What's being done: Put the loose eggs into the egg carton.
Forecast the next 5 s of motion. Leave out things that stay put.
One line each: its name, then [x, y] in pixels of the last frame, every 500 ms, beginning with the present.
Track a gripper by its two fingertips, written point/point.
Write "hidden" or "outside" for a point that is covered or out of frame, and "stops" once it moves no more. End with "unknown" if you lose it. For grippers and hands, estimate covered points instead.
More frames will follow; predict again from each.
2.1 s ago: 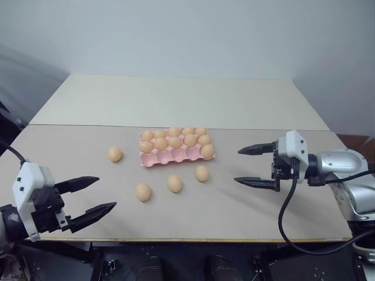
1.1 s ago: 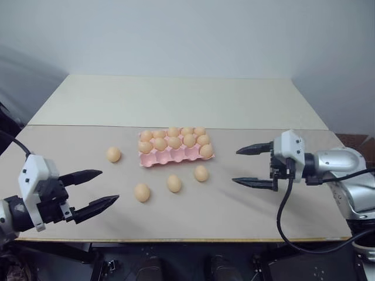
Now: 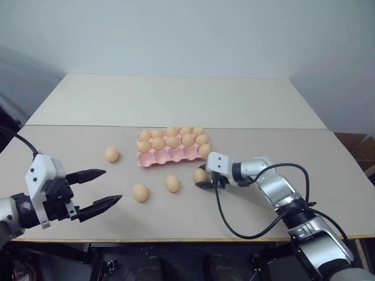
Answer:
brown egg: [200, 176] [195, 165] [188, 153] [188, 153] [188, 153] [188, 153] [188, 153] hidden [185, 153] stops
brown egg: [172, 183] [171, 183] [171, 183] [171, 183] [171, 183] [171, 183] [170, 181] [170, 168] [171, 153] stops
left gripper: [106, 171]/[122, 196] [106, 171]/[122, 196] [105, 172]/[121, 196] [97, 173]/[113, 197] [94, 172]/[110, 197] [102, 171]/[116, 196] [102, 171]/[117, 195] [101, 169]/[117, 194] [101, 167]/[117, 191] [97, 174]/[113, 197] [99, 183]/[115, 203]
right gripper: [199, 167]/[195, 184] [194, 149]/[188, 168] [189, 128]/[180, 150] [217, 139]/[209, 165] [229, 156]/[224, 183] [182, 166]/[177, 192] [171, 169]/[163, 190] [171, 158]/[162, 173] [172, 137]/[159, 155] [207, 138]/[199, 161] [238, 159]/[237, 186]

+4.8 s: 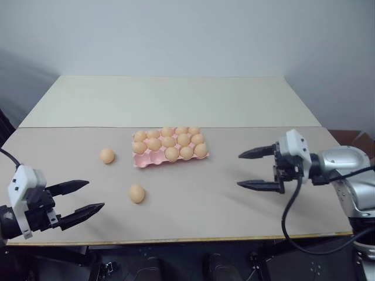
brown egg: [172, 154] [174, 154] [175, 154] stops
brown egg: [137, 194] [139, 193] [136, 191] [131, 177] [155, 148] [161, 156] stops
brown egg: [107, 156] [110, 155] [111, 155] [114, 155] [114, 155] hidden [114, 155] [114, 154] [116, 154] [116, 153] [130, 146]
left gripper: [90, 182]/[105, 203] [112, 184]/[130, 203] [120, 184]/[139, 196] [122, 172]/[144, 179] [145, 140]/[167, 148] [141, 135]/[160, 149] [99, 155]/[116, 175] [93, 164]/[114, 179] [90, 139]/[115, 143] [108, 149]/[129, 150] [121, 141]/[141, 144]
right gripper: [238, 156]/[237, 183] [238, 162]/[237, 189] [238, 160]/[236, 188] [237, 159]/[235, 187] [232, 155]/[229, 184] [232, 152]/[227, 180] [230, 154]/[226, 183] [230, 162]/[227, 190] stops

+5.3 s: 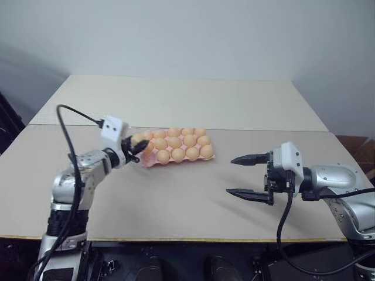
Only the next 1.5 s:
brown egg: [138, 141] [145, 149] [146, 154] [147, 158]
left gripper: [129, 137]/[149, 141] [120, 149]/[140, 157] [101, 160]/[121, 173] [81, 170]/[103, 188]

